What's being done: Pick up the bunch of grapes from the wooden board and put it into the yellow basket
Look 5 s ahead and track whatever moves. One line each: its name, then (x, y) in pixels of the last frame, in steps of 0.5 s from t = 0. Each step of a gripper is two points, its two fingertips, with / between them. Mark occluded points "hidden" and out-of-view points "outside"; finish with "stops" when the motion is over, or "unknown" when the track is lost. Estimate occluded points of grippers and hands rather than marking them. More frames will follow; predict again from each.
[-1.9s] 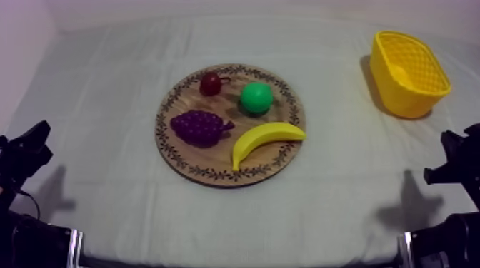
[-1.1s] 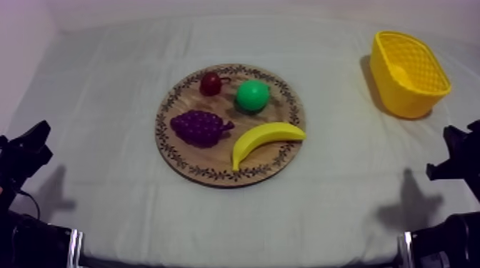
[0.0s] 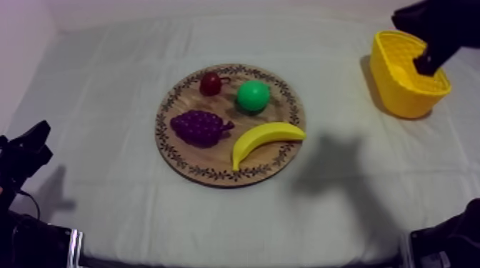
purple bunch of grapes: (200, 128) (200, 128) (200, 128) (200, 128) (200, 128) (200, 128) (200, 128) (200, 128) (200, 128) (200, 125) (203, 115)
robot's right gripper: (403, 23)/(404, 22) outside outside (204, 16)/(205, 16) (201, 46)/(201, 46) (206, 62)/(212, 45) (201, 90)/(218, 34) (197, 114)/(213, 63) (190, 132)/(206, 86) (193, 141)/(208, 99) (200, 134)/(209, 104)

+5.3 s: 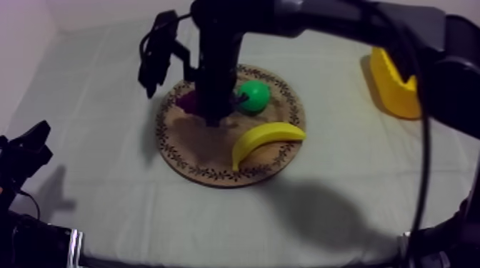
purple bunch of grapes: (209, 103) (276, 14) (357, 8) (424, 11) (429, 43) (417, 62) (410, 71) (403, 80) (401, 84) stops
robot's right gripper: (209, 116)/(218, 84) (273, 29)/(292, 2) outside (416, 2)/(444, 0) (417, 39)/(444, 39) (402, 57)/(432, 56) (406, 51)/(439, 49) (433, 38)/(465, 38) (444, 49)/(471, 47) (444, 84)/(466, 81) (448, 116)/(454, 115)

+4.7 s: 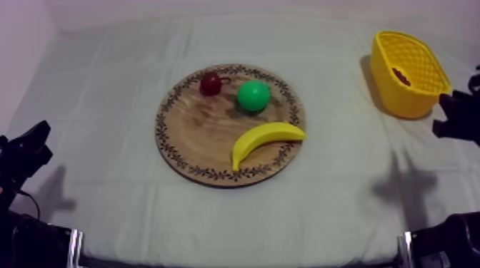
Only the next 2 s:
robot's right gripper: (443, 102)/(458, 99) (451, 122)/(453, 121) (451, 132)/(452, 132) (448, 135)/(450, 135) (448, 135)/(449, 135)

